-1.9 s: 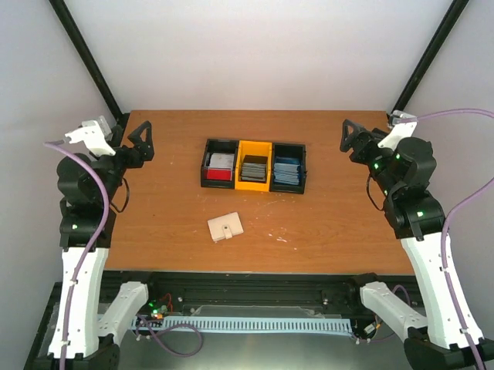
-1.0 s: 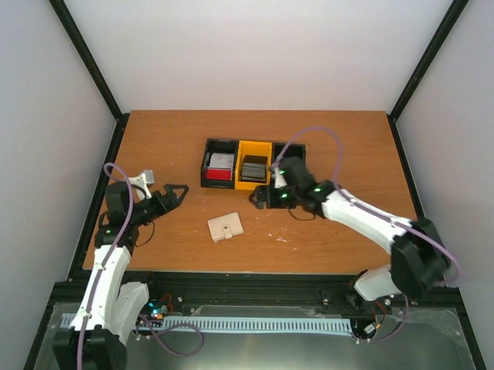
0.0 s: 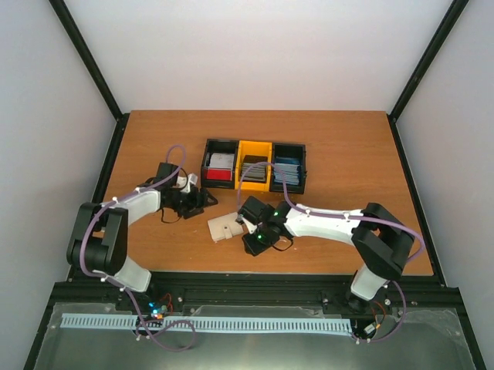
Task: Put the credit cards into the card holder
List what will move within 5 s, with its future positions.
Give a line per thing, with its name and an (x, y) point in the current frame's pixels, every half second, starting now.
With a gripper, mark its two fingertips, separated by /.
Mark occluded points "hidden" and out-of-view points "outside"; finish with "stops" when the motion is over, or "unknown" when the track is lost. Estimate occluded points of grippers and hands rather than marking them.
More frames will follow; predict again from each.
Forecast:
beige card holder: (225, 227) (226, 227) (227, 227) (228, 227) (229, 228) (232, 229) stops
robot's left gripper: (204, 210)/(217, 202) (211, 215)/(222, 208) (214, 230)/(224, 225) (212, 235)/(220, 230) (215, 232)/(223, 228) (225, 239)/(230, 237) (222, 237)/(229, 232) stops
robot's right gripper: (247, 251)/(253, 247) (236, 243)/(240, 240) (244, 229)/(248, 227) (243, 223)/(252, 221) (237, 225)/(249, 222) (231, 230)/(244, 227) (232, 227)/(244, 223) (230, 226)/(242, 221) (235, 224)/(238, 223) stops

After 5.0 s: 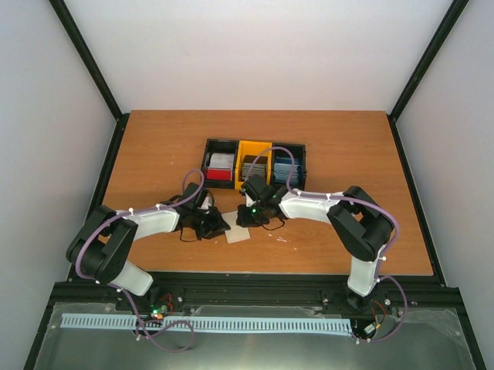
robot's right gripper: (237, 223)/(240, 223) (232, 218)/(235, 217) (238, 224)/(243, 222) (232, 226)/(241, 222) (236, 224)/(239, 222) (236, 222)/(237, 222) (237, 220)/(238, 220) (240, 212)/(248, 213) (227, 223)/(243, 217) (234, 223)/(252, 216) (246, 216)/(262, 210)

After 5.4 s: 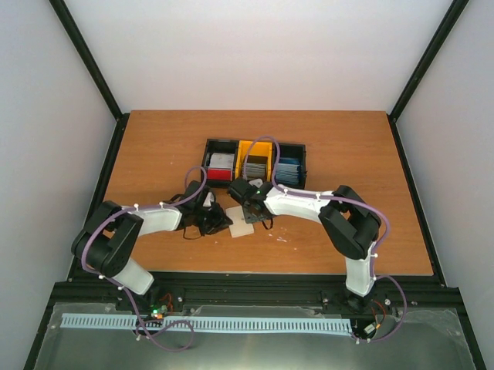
beige card holder: (240, 221) (240, 221) (239, 221) (240, 223) (240, 224) (240, 224) (239, 224) (239, 224) (244, 222) (250, 218) (254, 214)
robot's left gripper: (226, 229)/(230, 226) (226, 227)/(230, 224) (213, 225)/(228, 215) (217, 228)/(235, 217) (219, 227)/(231, 221) (218, 229)/(229, 223) (221, 227)/(230, 222) (224, 224)/(235, 218) (226, 224)/(237, 217) stops
robot's right gripper: (255, 213)/(264, 211) (255, 215)/(255, 215) (246, 207)/(247, 207) (243, 210)/(243, 210) (243, 209)/(244, 209) (267, 207)/(278, 205) (244, 196)/(252, 195) (226, 226)/(230, 224) (241, 227)/(246, 225) (255, 214)/(261, 213) (257, 210)/(266, 207)

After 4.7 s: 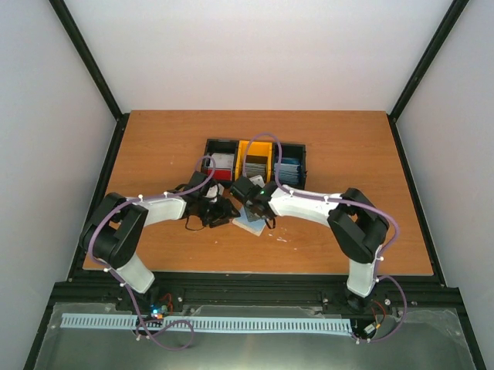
beige card holder: (252, 216) (255, 213) (253, 221) (246, 226) stops
robot's left gripper: (228, 222)/(239, 216) (225, 221)/(237, 215) (214, 229)/(227, 222) (213, 246)/(228, 235) (220, 236)/(230, 229) (227, 228)/(229, 227) (229, 224)/(230, 224) (229, 226)/(230, 226) (229, 226)/(230, 226) (230, 227)/(230, 226) (220, 227)/(232, 223)
robot's right gripper: (258, 209)/(265, 207) (254, 212)/(265, 209) (252, 223)/(264, 226) (243, 226)/(252, 235) (241, 229)/(249, 237) (243, 228)/(251, 234) (247, 214)/(254, 217) (237, 221)/(244, 222) (239, 221)/(247, 223) (233, 222)/(241, 224) (239, 209)/(249, 209)

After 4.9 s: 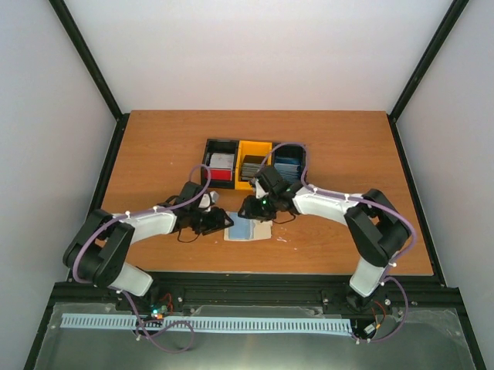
robot's left gripper: (222, 227)/(233, 223) (215, 223)/(230, 218) (210, 207)/(226, 202) (206, 198)/(222, 192) (210, 192)/(225, 188) (211, 193)/(226, 188) (210, 193)/(225, 188) (210, 193)/(225, 189) (191, 173)/(209, 165) (199, 158)/(211, 152) (209, 152)/(210, 152)
robot's right gripper: (239, 215)/(249, 216) (247, 187)/(260, 186) (251, 156)/(263, 149) (282, 155)/(291, 147) (283, 158)/(288, 150) (283, 164)/(288, 156) (283, 163)/(289, 154) (283, 159)/(288, 152) (282, 154)/(290, 147) (294, 148)/(304, 145) (292, 154)/(301, 151)

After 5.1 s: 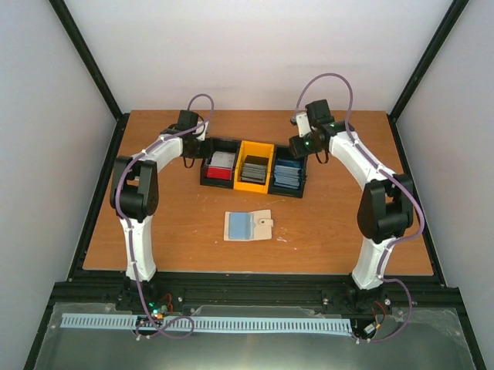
black and yellow card bins: (254, 167) (260, 171) (266, 170) (266, 170) (266, 170) (266, 169) (267, 168) stops
robot's left gripper: (210, 152)/(212, 152) (225, 144)/(227, 145) (229, 134)/(238, 137) (212, 130)/(224, 130) (212, 137)/(224, 136) stops
robot's right gripper: (290, 151)/(302, 147) (297, 179)/(309, 172) (295, 173)/(305, 165) (291, 179)/(300, 172) (293, 179)/(300, 173) (295, 178)/(302, 172) (296, 176)/(303, 171) (298, 176)/(306, 171) (299, 176)/(307, 171) (301, 173)/(307, 169) (305, 166)/(310, 163)

